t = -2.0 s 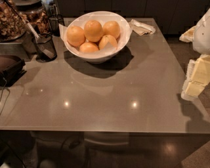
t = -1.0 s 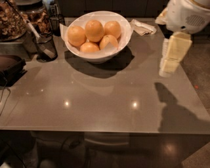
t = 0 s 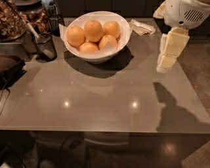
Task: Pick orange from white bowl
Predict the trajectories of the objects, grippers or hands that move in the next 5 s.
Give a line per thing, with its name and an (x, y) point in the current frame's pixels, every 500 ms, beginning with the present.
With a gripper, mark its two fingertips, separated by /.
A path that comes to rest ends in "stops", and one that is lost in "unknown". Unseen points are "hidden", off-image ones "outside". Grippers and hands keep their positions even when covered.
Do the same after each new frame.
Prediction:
robot gripper: (162, 71)/(163, 50) (147, 56)/(147, 36) (134, 45)/(132, 25) (129, 41)/(127, 22) (120, 32)/(118, 15) (113, 26)/(111, 10) (111, 28)/(109, 12) (108, 29)/(106, 14) (105, 31)/(103, 17) (101, 33)/(101, 20) (98, 35)/(98, 22)

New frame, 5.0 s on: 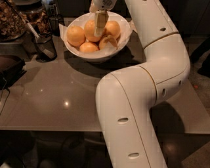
orange: (94, 31) (94, 31) (94, 31) (94, 31) (94, 31) (93, 29) (92, 24) (89, 21) (87, 17) stops
orange: (76, 36) (76, 36) (76, 36) (76, 36) (76, 36) (77, 36) (80, 36) stops
robot gripper: (98, 35)/(98, 22) (97, 39)/(97, 25) (95, 42)/(95, 28) (95, 41)/(95, 28) (95, 41)/(95, 28) (95, 39)/(95, 26) (94, 35)/(94, 22) (91, 32)/(91, 19) (88, 29)/(89, 15) (86, 30)/(88, 17) (86, 30)/(87, 16)

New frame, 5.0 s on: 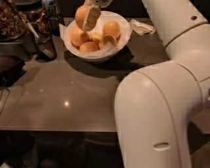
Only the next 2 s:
orange: (86, 18) (86, 13) (86, 15) (88, 20) (86, 35)
robot gripper: (86, 30)/(87, 16) (85, 27)/(87, 12) (84, 29)/(86, 13) (84, 35)/(87, 18) (83, 49)/(86, 32)

